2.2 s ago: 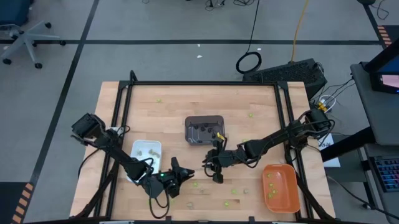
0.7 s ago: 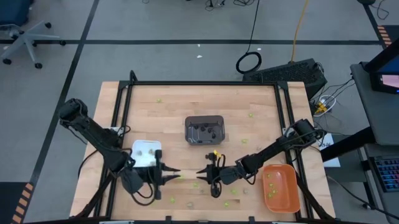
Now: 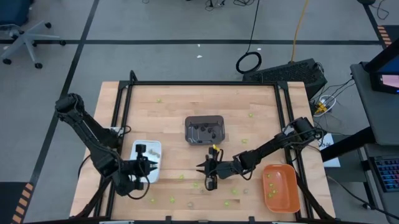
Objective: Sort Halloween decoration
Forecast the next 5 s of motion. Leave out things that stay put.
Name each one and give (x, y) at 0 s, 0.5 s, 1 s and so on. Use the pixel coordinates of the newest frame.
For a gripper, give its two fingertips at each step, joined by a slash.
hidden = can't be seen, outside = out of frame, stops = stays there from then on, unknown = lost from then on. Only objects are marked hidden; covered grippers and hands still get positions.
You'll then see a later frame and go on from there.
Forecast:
translucent gray skull decoration: (157, 166) (152, 164) (148, 164) hidden hidden hidden hidden hidden hidden hidden hidden
black spider decoration: (207, 157) (207, 157) (207, 157) (207, 157) (207, 157) (207, 157) (204, 158) (202, 160) (201, 161) (201, 160) (199, 158)
robot's left gripper: (157, 163)/(157, 166) (151, 162)/(151, 164) (149, 156)/(150, 162) (152, 151)/(153, 159) (156, 148)/(158, 156) (158, 151)/(161, 159) (160, 152)/(162, 160) (160, 153)/(162, 161) (161, 150)/(163, 158) (162, 148)/(165, 156) (164, 142)/(167, 149)
robot's right gripper: (196, 170)/(197, 167) (201, 169)/(201, 166) (205, 165)/(205, 162) (207, 162)/(209, 155) (204, 162)/(207, 154) (205, 159)/(205, 157) (202, 160)/(202, 159) (201, 162)/(201, 160) (202, 162)/(201, 161) (201, 162)/(201, 160) (199, 156)/(199, 154)

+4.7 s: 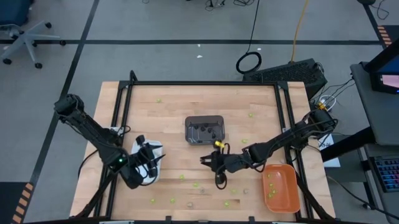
black spider decoration: (201, 160) (197, 157) (193, 152) (193, 145) (194, 137) stops
robot's left gripper: (163, 146)/(165, 154) (164, 140)/(167, 148) (164, 140)/(167, 147) (164, 139)/(167, 147) (165, 135)/(169, 143) (169, 132)/(172, 139) (162, 112)/(167, 118) (157, 99)/(161, 103) stops
robot's right gripper: (201, 161)/(201, 159) (196, 158)/(196, 156) (192, 152)/(193, 151) (193, 145)/(193, 144) (202, 128)/(203, 127) (203, 127)/(204, 125) (202, 129)/(204, 123) (199, 129)/(201, 123) stops

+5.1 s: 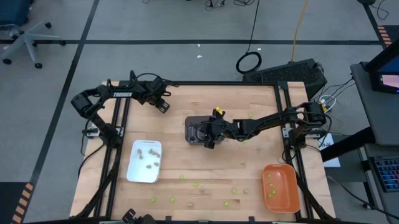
small green decoration: hidden hidden hidden (176, 141) (178, 146) (179, 147) (179, 147) (180, 147) (185, 151) (190, 154) (191, 155)
robot's left gripper: (157, 100)/(160, 103) (163, 106)/(163, 106) (170, 119)/(170, 119) (175, 144)/(175, 144) (179, 148)/(179, 148) (179, 149)/(179, 149) (179, 147)/(179, 147) (179, 147)/(179, 147) (185, 152)/(185, 152) (189, 154)/(189, 154) (190, 154)/(190, 154)
robot's right gripper: (199, 129)/(200, 123) (198, 132)/(199, 125) (194, 146)/(195, 139) (195, 164)/(195, 157) (194, 164)/(194, 157) (195, 165)/(194, 157) (195, 164)/(194, 157) (192, 160)/(192, 153) (189, 152)/(190, 144) (190, 159)/(190, 151) (191, 155)/(191, 155)

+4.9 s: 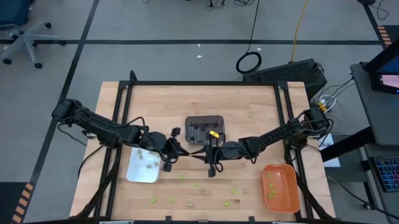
small green decoration: (190, 154) (196, 158) (204, 164) (208, 167) (208, 167) (208, 167) (208, 169) (214, 174) hidden hidden hidden
robot's left gripper: (190, 154)/(190, 154) (190, 150)/(189, 155) (189, 155)/(188, 162) (190, 155)/(189, 161) (190, 154)/(189, 160) (190, 154)/(189, 160) (190, 155)/(189, 161) (188, 160)/(187, 166) stops
robot's right gripper: (191, 155)/(191, 155) (194, 158)/(194, 158) (205, 167)/(205, 167) (208, 168)/(208, 168) (208, 168)/(208, 168) (208, 168)/(208, 168) (208, 168)/(208, 168) (211, 177)/(211, 177) (235, 180)/(235, 180) (263, 180)/(263, 180) (275, 183)/(275, 183)

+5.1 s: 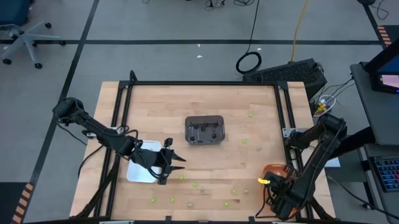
robot's left gripper: (186, 161)/(185, 168) (187, 163)/(187, 169) (192, 161)/(192, 167) (192, 162)/(192, 168) (192, 162)/(192, 168) (192, 162)/(192, 168) (192, 162)/(192, 168) (192, 162)/(192, 168) (192, 161)/(192, 168) (195, 158)/(195, 164) (197, 157)/(197, 163)
robot's right gripper: (276, 185)/(276, 184) (274, 184)/(277, 179) (252, 190)/(253, 184) (247, 194)/(247, 188) (248, 192)/(247, 186) (247, 195)/(247, 188) (248, 196)/(247, 189) (247, 192)/(247, 192) (235, 187)/(235, 187) (216, 167)/(216, 167) (210, 156)/(210, 156)

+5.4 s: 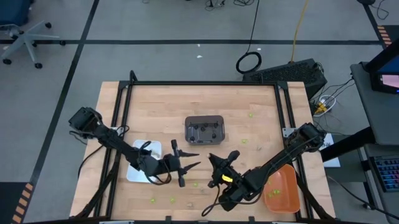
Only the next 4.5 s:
robot's left gripper: (200, 155)/(201, 162) (199, 146)/(203, 161) (204, 150)/(207, 165) (210, 150)/(214, 161) (214, 158)/(214, 159) (210, 153)/(212, 158) (208, 152)/(212, 162) (196, 164)/(198, 175) (192, 185)/(192, 196) (192, 186)/(191, 197)
robot's right gripper: (209, 155)/(209, 155) (209, 155)/(209, 155) (209, 155)/(209, 155) (209, 155)/(209, 155) (209, 156)/(209, 156) (209, 155)/(209, 155) (209, 154)/(209, 154) (211, 171)/(211, 171) (209, 194)/(209, 193) (202, 201)/(200, 194)

